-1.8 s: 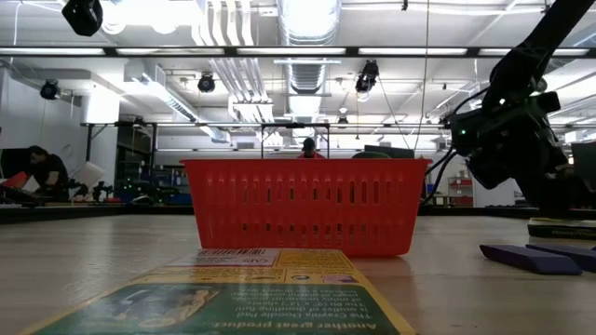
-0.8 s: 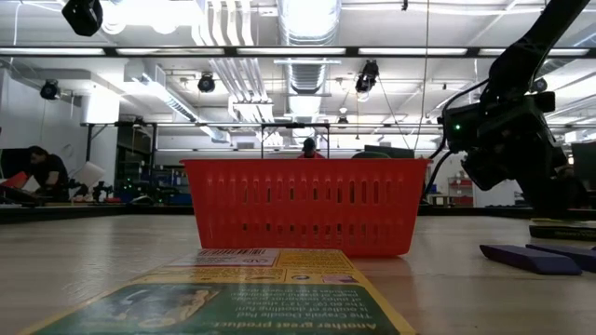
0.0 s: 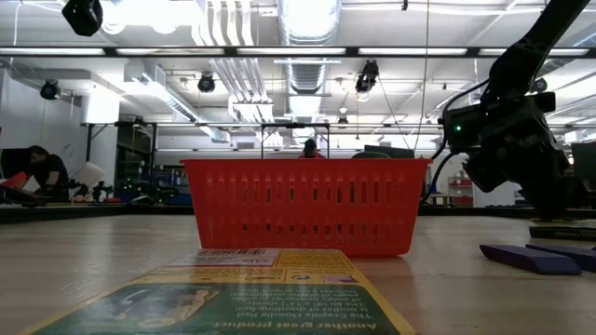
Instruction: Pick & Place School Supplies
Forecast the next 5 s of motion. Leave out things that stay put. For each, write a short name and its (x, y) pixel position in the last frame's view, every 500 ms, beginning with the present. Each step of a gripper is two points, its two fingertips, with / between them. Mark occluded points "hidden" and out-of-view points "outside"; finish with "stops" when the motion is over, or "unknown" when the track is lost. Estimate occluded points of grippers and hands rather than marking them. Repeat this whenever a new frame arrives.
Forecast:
yellow and green crayon box: (568, 230) (567, 227) (526, 213) (459, 158) (392, 103) (357, 87) (330, 119) (326, 151) (332, 158) hidden hidden
robot's right gripper: (543, 220)/(549, 226) (542, 220)/(542, 220) (507, 191)/(507, 191) (453, 138)/(453, 138) (406, 71)/(406, 71) (378, 52)/(378, 52) (345, 94)/(345, 94) (336, 118)/(337, 119) (336, 116)/(337, 122) (334, 107)/(337, 125) (324, 79)/(324, 94)

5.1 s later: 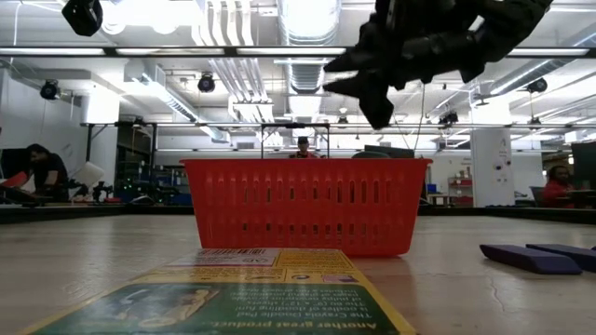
robot's left gripper: outside outside outside outside outside outside outside outside outside (170, 26)/outside (167, 37)/outside
robot's right gripper: (324, 68)/(323, 83) (355, 15)/(353, 31) outside outside outside outside outside outside outside stops

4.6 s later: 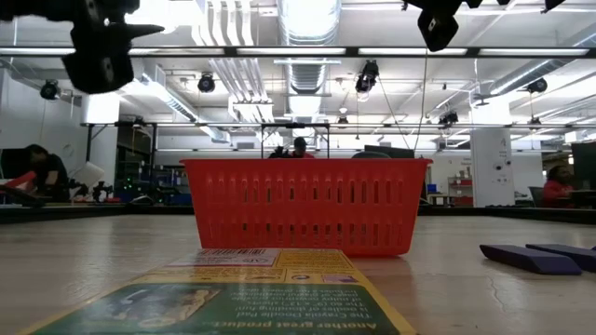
robot's left gripper: (168, 29)/outside (171, 27)/outside (163, 27)/outside (156, 8)/outside (155, 10)/outside (152, 19)/outside (157, 4)/outside (159, 15)/outside outside (165, 15)/outside outside

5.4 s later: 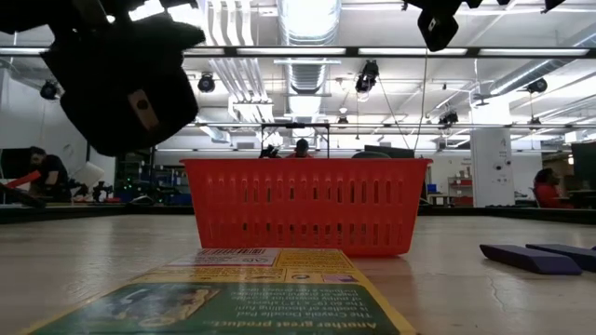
yellow and green crayon box: (240, 298) (240, 298) (240, 298) (242, 299) (233, 300) (184, 298) (162, 295) (162, 295) (133, 294) (90, 277) (73, 254)
red slotted plastic basket: (305, 207) (305, 207) (305, 207) (307, 179) (315, 168) (344, 203) (355, 206) stops
robot's left gripper: (195, 29)/outside (194, 104)/outside (230, 186)/(173, 132) (221, 236)/(166, 207) (201, 264)/(130, 237) (108, 237)/(4, 195) (122, 166)/(57, 109) (136, 219)/(54, 169) (90, 284)/outside (22, 282)/outside (49, 240)/(11, 213)

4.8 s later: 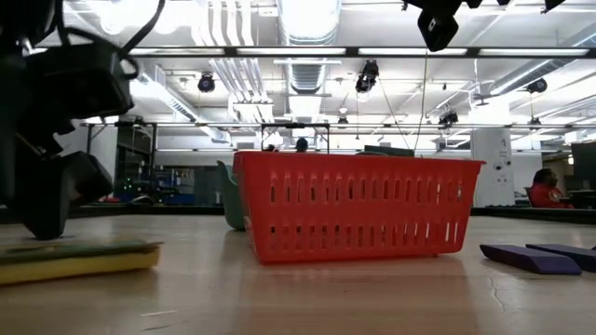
yellow and green crayon box: (59, 261) (94, 243) (132, 231) (153, 227) (162, 225) (162, 225) (162, 225) (162, 225) (162, 225) (166, 224) (171, 223)
robot's left gripper: (33, 253)/outside (82, 231)/(69, 206) (125, 233)/(130, 216) (161, 216)/(169, 203) (153, 197)/(168, 175) (106, 181)/(130, 152) (98, 197)/(127, 166) (102, 228)/(132, 199) (123, 234)/(148, 211) (126, 239)/(139, 228) (130, 235)/(134, 231)

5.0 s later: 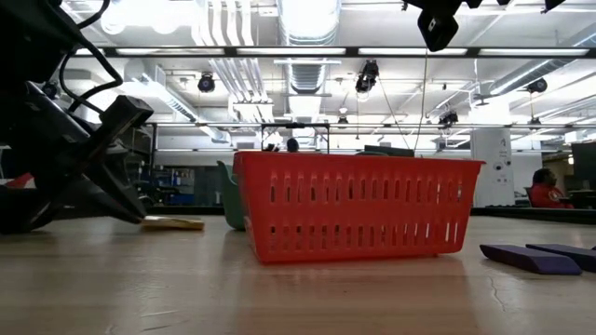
yellow and green crayon box: (171, 223) (169, 221) (176, 222) (185, 224) (191, 225) (191, 225) (191, 225) (196, 225) (161, 228) (82, 228) (61, 228)
robot's left gripper: (130, 235)/(134, 231) (133, 224)/(134, 223) (150, 172)/(150, 172) (157, 151)/(157, 151) (151, 155)/(153, 151) (174, 165)/(179, 149) (195, 200)/(203, 193) (206, 230)/(215, 230) (146, 258)/(152, 256) (70, 243)/(75, 243) (87, 199)/(89, 194)

